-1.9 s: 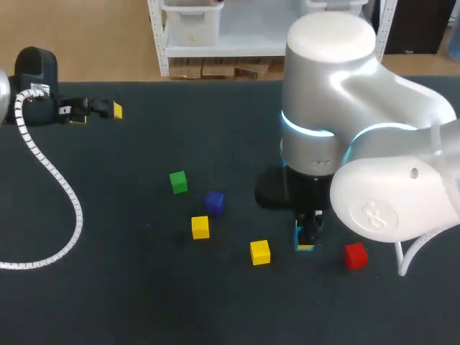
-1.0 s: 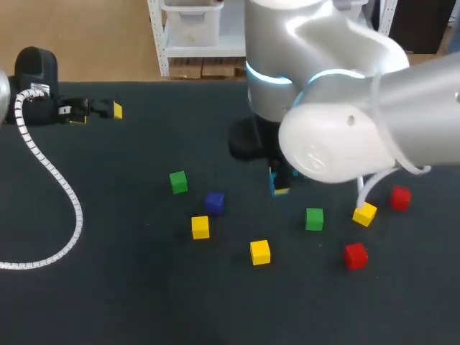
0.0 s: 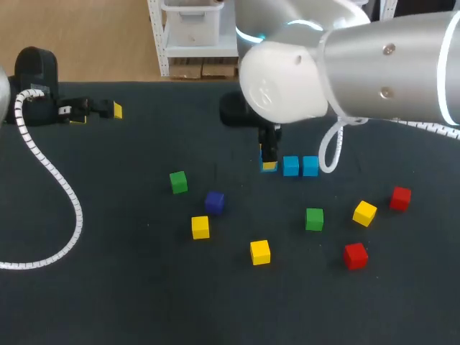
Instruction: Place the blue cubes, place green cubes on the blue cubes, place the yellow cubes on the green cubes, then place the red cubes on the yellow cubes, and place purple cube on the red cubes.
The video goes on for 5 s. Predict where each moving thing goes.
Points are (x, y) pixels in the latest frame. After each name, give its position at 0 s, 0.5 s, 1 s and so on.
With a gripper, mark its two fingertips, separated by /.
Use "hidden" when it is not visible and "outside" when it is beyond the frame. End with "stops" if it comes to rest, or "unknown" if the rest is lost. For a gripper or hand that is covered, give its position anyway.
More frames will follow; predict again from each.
robot's right gripper: (269, 167)/(267, 157) (268, 166)/(266, 156) (273, 174)/(271, 164) (269, 175)/(268, 166) (270, 170)/(269, 161) (271, 172)/(270, 162) stops

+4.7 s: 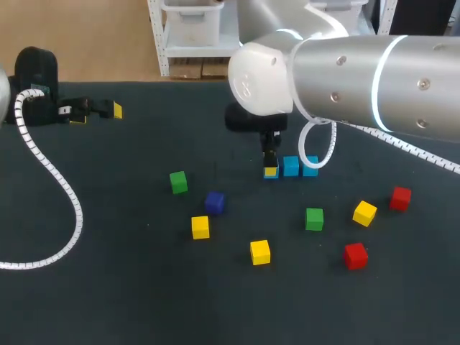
robot's right gripper: (271, 174)/(270, 165) (271, 177)/(270, 161) (271, 178)/(269, 160) (269, 172)/(269, 163) (269, 171)/(269, 163) (269, 173)/(267, 150) (280, 159)/(281, 133) (309, 165)/(314, 138) (315, 175)/(317, 146) (302, 186)/(293, 155) (287, 212)/(272, 181)

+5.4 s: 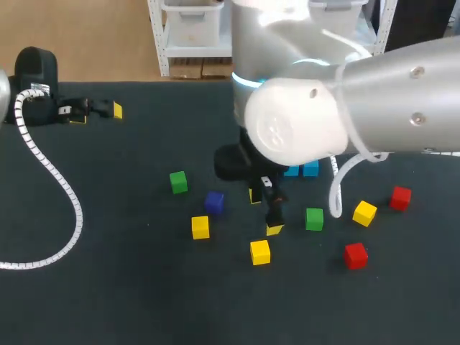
yellow cube: (260, 252) (260, 252) (260, 252) (260, 252) (260, 252) (260, 252) (260, 252) (262, 247) (272, 219) (265, 225) (259, 231)
robot's right gripper: (272, 231)/(257, 201) (269, 241)/(257, 211) (274, 243)/(261, 212) (269, 239)/(259, 206) (266, 260)/(259, 224) (269, 267)/(260, 230) (267, 265)/(259, 235) (266, 253)/(263, 240) (277, 226)/(275, 214) (277, 213)/(274, 201) (264, 235)/(261, 224)

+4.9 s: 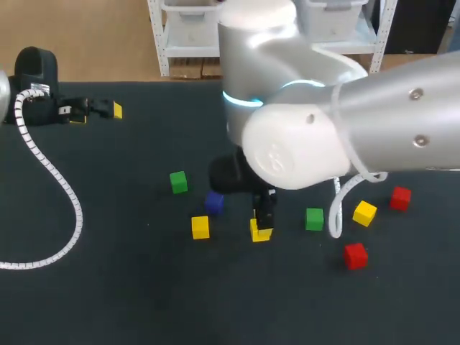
green cube: (314, 219) (314, 219) (314, 219) (314, 219) (314, 219) (314, 219) (314, 220) (313, 221) (311, 203) (309, 181) (306, 166)
robot's right gripper: (265, 234)/(262, 223) (263, 238)/(260, 227) (261, 243)/(256, 225) (271, 245)/(265, 212) (300, 245)/(298, 210) (313, 240)/(312, 204) (316, 235)/(315, 210) (315, 228)/(314, 217) (312, 209)/(310, 197) (310, 185)/(308, 174) (306, 170)/(304, 160)

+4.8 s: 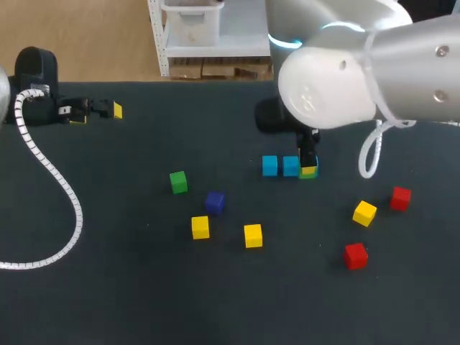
green cube: (308, 167) (304, 164) (304, 161) (306, 158) stops
robot's right gripper: (309, 172)/(307, 162) (304, 168)/(302, 158) (304, 166)/(302, 156) (308, 160)/(306, 151) stops

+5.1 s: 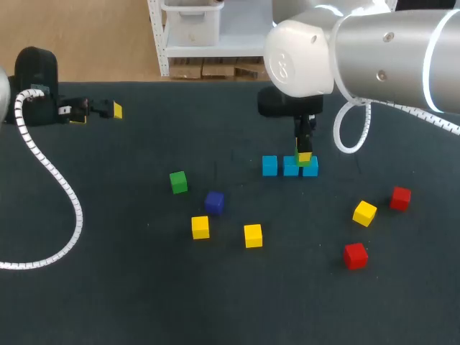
robot's right gripper: (305, 159)/(303, 151) (304, 160)/(303, 151) (307, 159)/(306, 151) (307, 160)/(305, 151) (308, 167)/(303, 144) (313, 160)/(309, 134) (316, 166)/(311, 138) (311, 165)/(306, 137) (309, 162)/(305, 142) (308, 159)/(306, 146) (308, 157)/(306, 148)

